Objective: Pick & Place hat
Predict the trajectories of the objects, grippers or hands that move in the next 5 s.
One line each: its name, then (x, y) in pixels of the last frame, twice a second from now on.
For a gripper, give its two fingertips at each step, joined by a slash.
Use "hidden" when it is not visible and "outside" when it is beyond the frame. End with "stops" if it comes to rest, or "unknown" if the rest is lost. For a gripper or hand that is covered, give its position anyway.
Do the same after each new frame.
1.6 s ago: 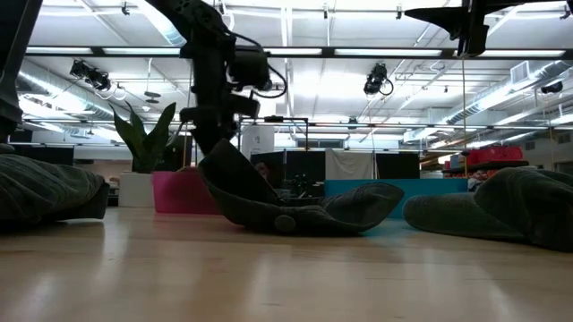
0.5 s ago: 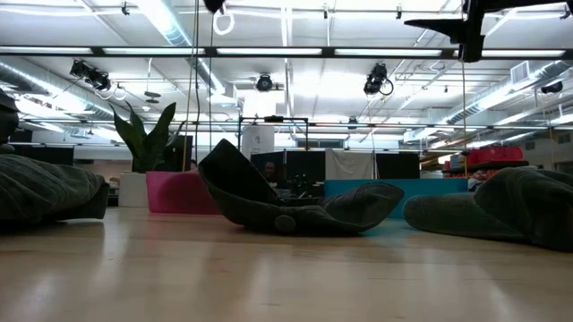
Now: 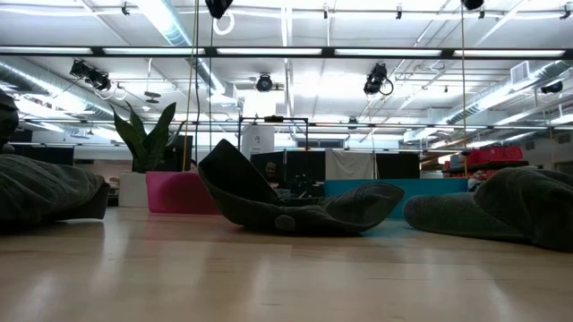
dark corduroy cap: (506, 209) (506, 209) (506, 209) (506, 209) (508, 211) (509, 211) (473, 167) (399, 62) (344, 7) hidden hidden
robot's right gripper: outside outside (534, 21)/(541, 36) (556, 121)/outside outside outside outside (471, 2)/(471, 3) outside outside outside

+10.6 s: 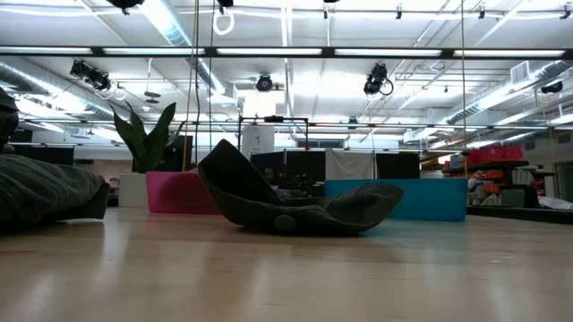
dark corduroy cap: hidden hidden hidden (249, 20) (260, 24) (268, 26) (270, 26) (274, 29) (277, 32) (270, 33) (264, 30)
robot's left gripper: outside outside outside outside (240, 4)/(241, 5) (245, 6)/(246, 7) (244, 6)/(246, 7) (245, 7)/(247, 7) (254, 6)/(256, 5) (242, 2)/(243, 1) outside

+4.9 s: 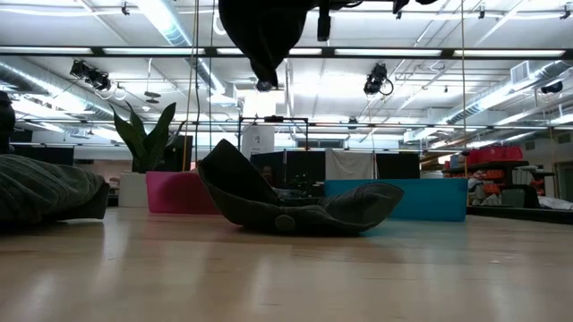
dark corduroy cap: (263, 30) (268, 27) (272, 23) (277, 20) hidden hidden hidden hidden hidden hidden (306, 4)

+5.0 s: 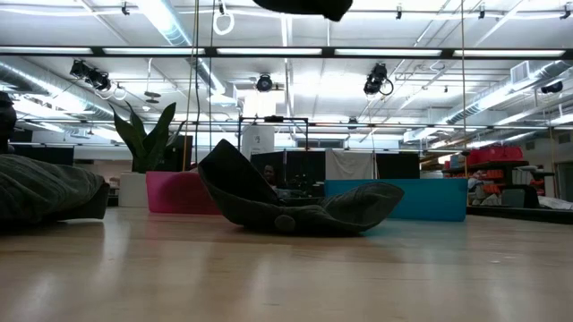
dark corduroy cap: (306, 4) (367, 32) (397, 76) (389, 117) (406, 148) (420, 164) (419, 167) (417, 173) (415, 179) stops
robot's right gripper: outside outside (376, 46)/(377, 47) (384, 88)/(385, 88) (391, 118)/(392, 118) (409, 139)/(410, 139) (406, 147)/(406, 147) (385, 136)/(386, 136) (395, 165)/(396, 164) (395, 170)/(396, 169) (407, 182)/(415, 181)

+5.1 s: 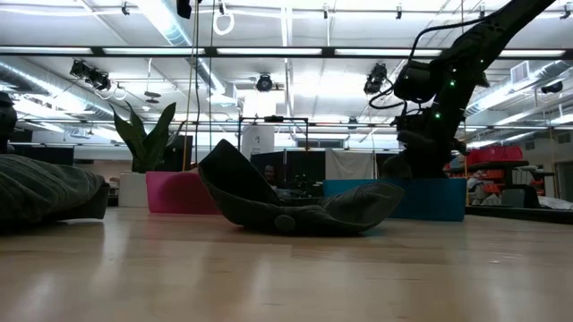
dark corduroy cap: (415, 182) (405, 174) (411, 177) (411, 177) (412, 183) (419, 185) stops
robot's left gripper: outside outside outside outside outside outside outside (198, 15)/outside (216, 38)/(224, 12) stops
robot's right gripper: (411, 183)/(422, 182) (394, 133)/(410, 139) (385, 104)/(394, 115) (387, 149)/(388, 149) (404, 168)/(404, 168) (419, 160)/(419, 160) (358, 38)/(358, 38) (338, 23)/(339, 32) (377, 158)/(394, 170) (353, 178)/(380, 194) (331, 204)/(356, 218)

